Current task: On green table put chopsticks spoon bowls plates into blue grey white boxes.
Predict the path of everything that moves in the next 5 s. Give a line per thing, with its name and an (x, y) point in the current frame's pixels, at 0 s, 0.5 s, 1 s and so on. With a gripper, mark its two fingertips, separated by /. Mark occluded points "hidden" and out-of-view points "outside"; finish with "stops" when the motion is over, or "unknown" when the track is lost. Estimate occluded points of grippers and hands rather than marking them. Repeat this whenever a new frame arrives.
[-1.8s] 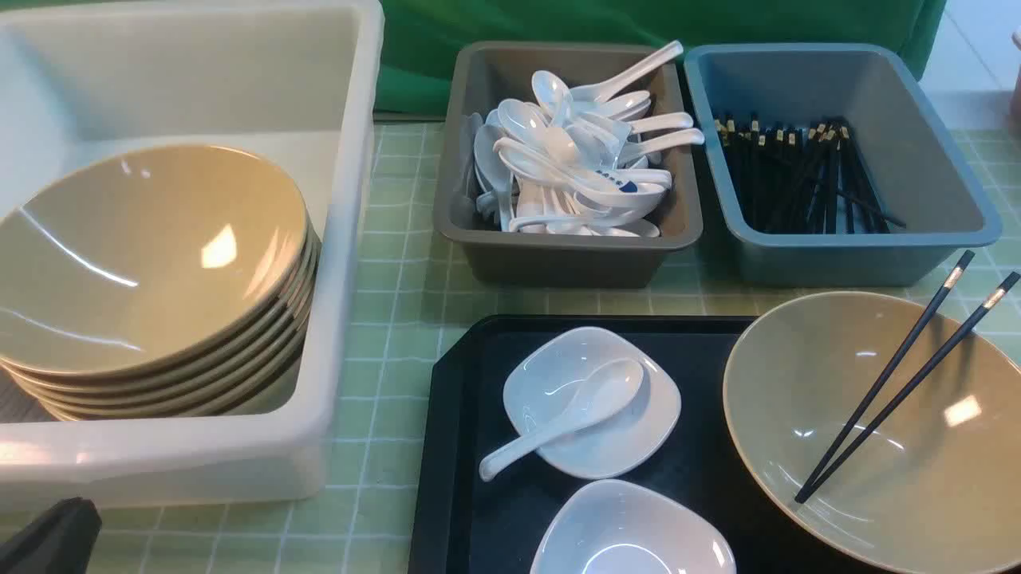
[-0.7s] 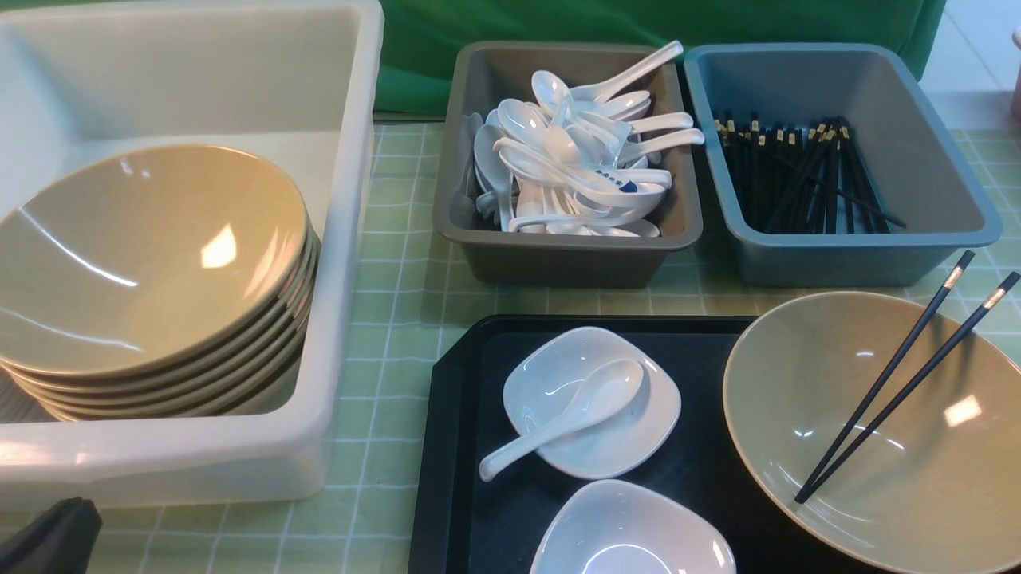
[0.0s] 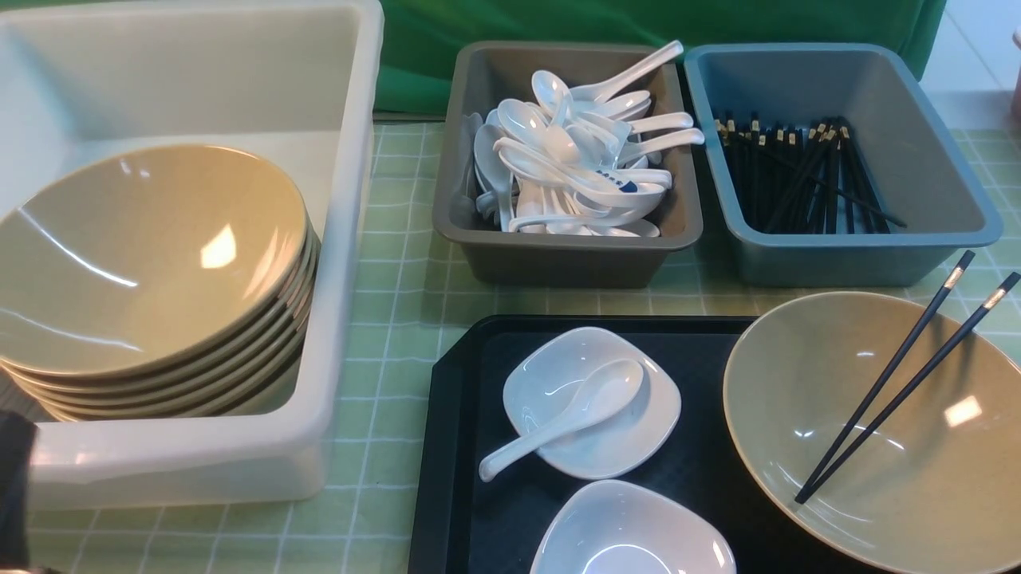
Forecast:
black chopstick: (885, 375) (885, 375) (885, 375) (885, 375) (885, 375) (885, 375) (894, 365) (905, 354) (917, 352) (905, 202) (836, 126)
black chopstick: (909, 386) (909, 386) (909, 386) (909, 386) (906, 385) (902, 384) (908, 374) (916, 362) (925, 360) (912, 209) (844, 129)
robot's left gripper: (23, 433)/(23, 433) outside outside (346, 303)/(346, 303) (430, 379)/(430, 380) (441, 386)/(441, 386) (444, 423)/(444, 423) (445, 421)/(445, 422) (451, 374)/(451, 374) (446, 253)/(446, 253) (435, 196)/(436, 196)
robot's right gripper: outside outside outside outside (914, 348)/(958, 365) (849, 331)/(894, 360) (853, 342)/(899, 369) (865, 351)/(873, 355) (901, 319)/(910, 322) (900, 187)/(908, 191) (852, 60)/(858, 63)

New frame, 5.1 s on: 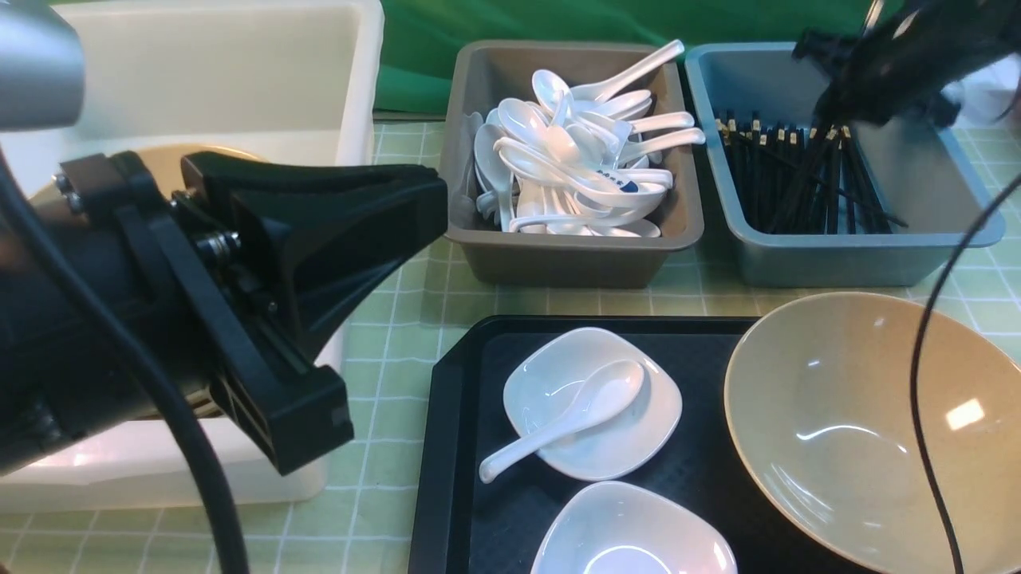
black chopstick: (820, 116) hidden hidden hidden hidden (791, 177) stops
black chopstick: (828, 120) hidden hidden hidden hidden (802, 180) stops
white soup spoon: (570, 416) (570, 416) (570, 416) (570, 416) (570, 416) (572, 414) (589, 317) (616, 146) (594, 129) (580, 128) (571, 128)
robot's left gripper: (435, 195)/(435, 195) (430, 175)/(430, 175) (435, 237)/(435, 237) (382, 302)/(382, 302) (398, 343)/(398, 343) (399, 358)/(399, 358) (399, 359)/(399, 359) (397, 304)/(397, 304) (397, 314)/(398, 314) (429, 384)/(429, 384) (630, 366)/(636, 368)
robot's right gripper: (835, 83)/(841, 87) (808, 126)/(852, 143) (674, 86)/(735, 77) (569, 387)/(569, 323) (510, 426)/(493, 364) (503, 458)/(485, 408) (481, 347)/(477, 328) outside outside (700, 3)/outside (930, 314)/(933, 311)

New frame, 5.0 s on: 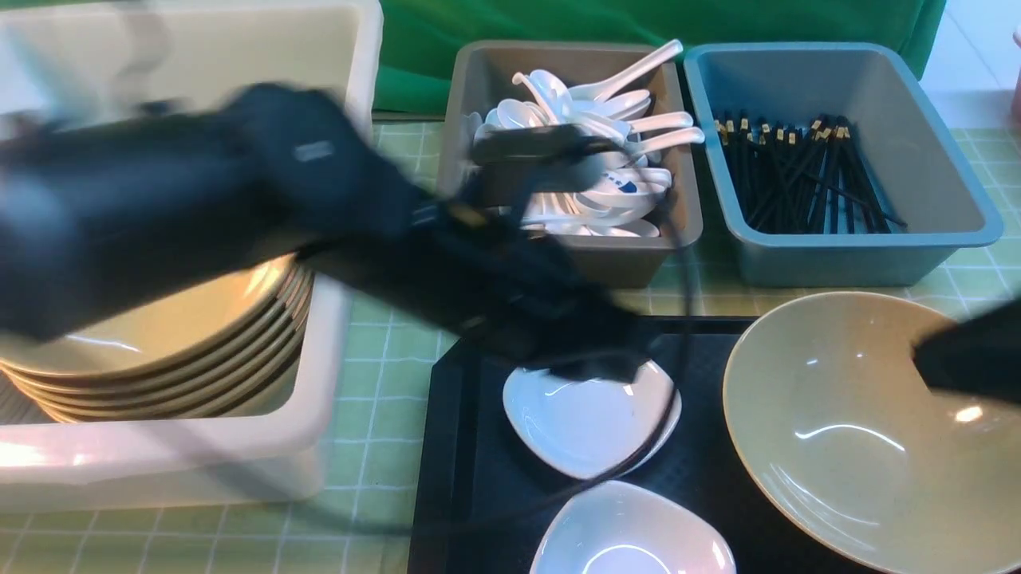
large beige bowl: (892, 434) (892, 434) (890, 453) (537, 247) (169, 104) (116, 183) (140, 228) (139, 241) stops
robot's left gripper: (630, 366)/(636, 368) (722, 399)/(796, 411) (772, 403)/(774, 403) (556, 108)/(558, 107) outside outside (11, 265)/(27, 255) outside/(41, 218) outside/(35, 54) (486, 314)/(550, 332) (533, 342)/(585, 365)
robot's right gripper: (930, 314)/(933, 311) outside outside (896, 121)/(902, 114) (527, 153)/(530, 146) (475, 182)/(479, 175) (480, 127)/(486, 118) (488, 160)/(498, 141) (583, 45)/(609, 2) (770, 182)/(789, 128) (804, 278)/(817, 217)

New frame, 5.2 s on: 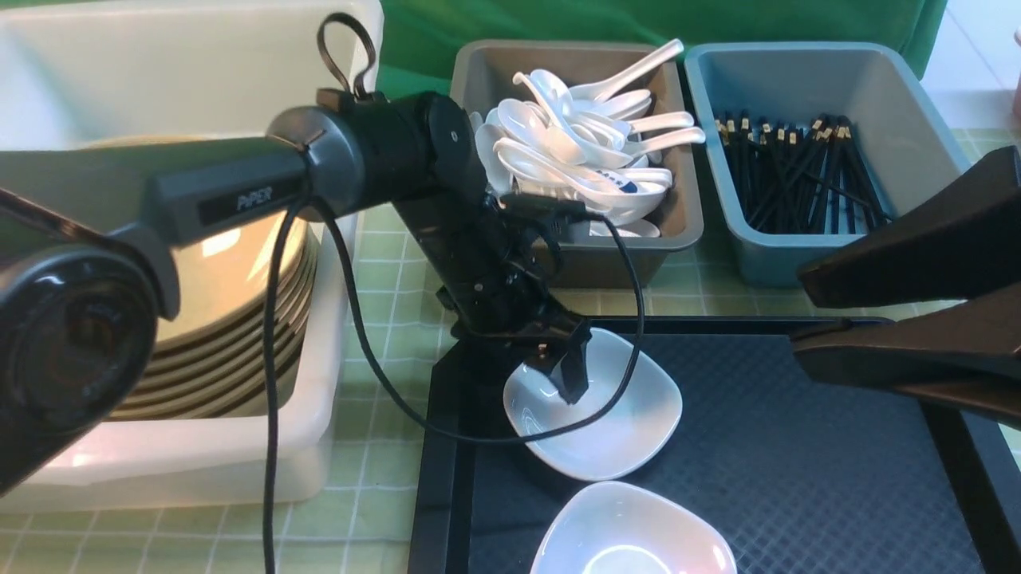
small white dish: (592, 403) (359, 247) (127, 90) hidden hidden hidden hidden hidden hidden hidden hidden
small white dish: (632, 560) (634, 564) (636, 567) (636, 568) (636, 568) (636, 568) (636, 568) (636, 568) (636, 568) (626, 545) (277, 158)
robot's left gripper: (529, 371)/(576, 392) (532, 358)/(534, 359) (62, 52)/(65, 51) outside outside outside outside (472, 368)/(533, 390) (530, 533)/(580, 560) (570, 543)/(572, 543) (218, 137)/(220, 136)
robot's right gripper: (804, 282)/(817, 221) (802, 239)/(819, 178) (616, 46)/(625, 18) (420, 104)/(421, 100) (421, 108)/(422, 102) (426, 136)/(427, 127) (544, 90)/(547, 76) (786, 197)/(792, 174) (992, 132)/(1005, 97) (999, 116)/(1015, 77) (742, 149)/(746, 134)

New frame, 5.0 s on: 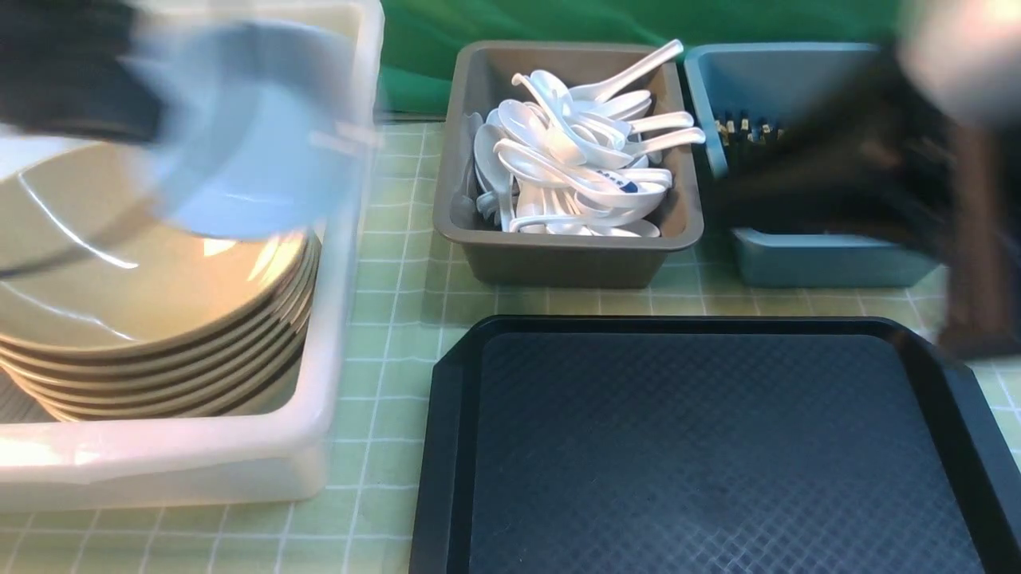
robot's left gripper: (168, 127)/(170, 126) outside outside outside outside (250, 194)/(286, 198) (203, 412)/(203, 413) (175, 553)/(175, 553) (155, 534)/(155, 534) (14, 451)/(14, 451) (79, 524)/(79, 524)
robot's right gripper: (710, 142)/(713, 131) (501, 84)/(502, 81) (502, 105)/(503, 101) (501, 108)/(503, 102) (500, 105)/(502, 97) (679, 92)/(684, 87) (976, 297)/(983, 289) (975, 511)/(981, 504) stops

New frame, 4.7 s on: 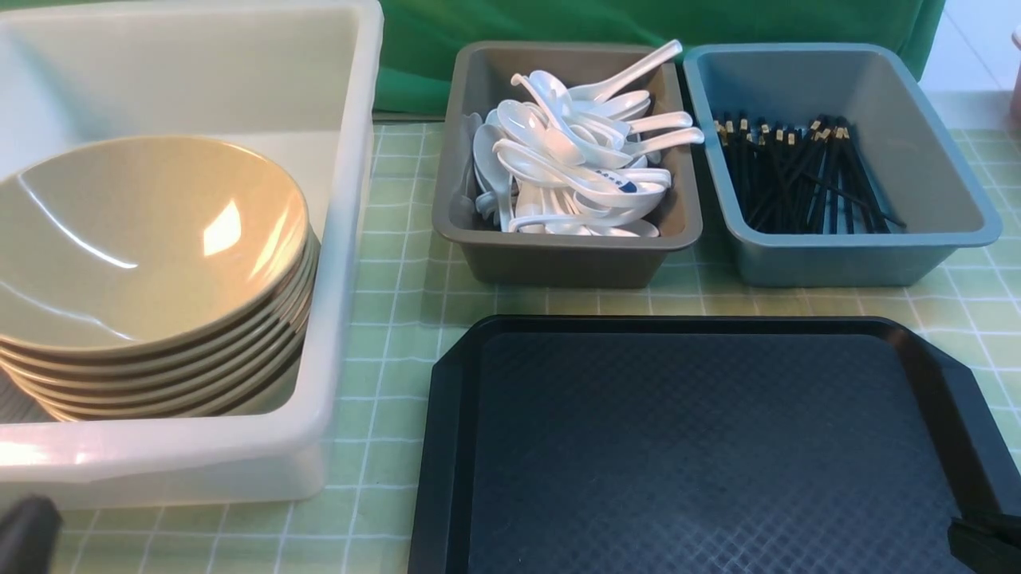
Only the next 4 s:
robot's left gripper: (38, 512)/(38, 512) (96, 525)/(96, 525) stops
robot's right gripper: (973, 511)/(982, 501) (972, 512)/(983, 500) (1006, 483)/(1019, 473) outside outside stops

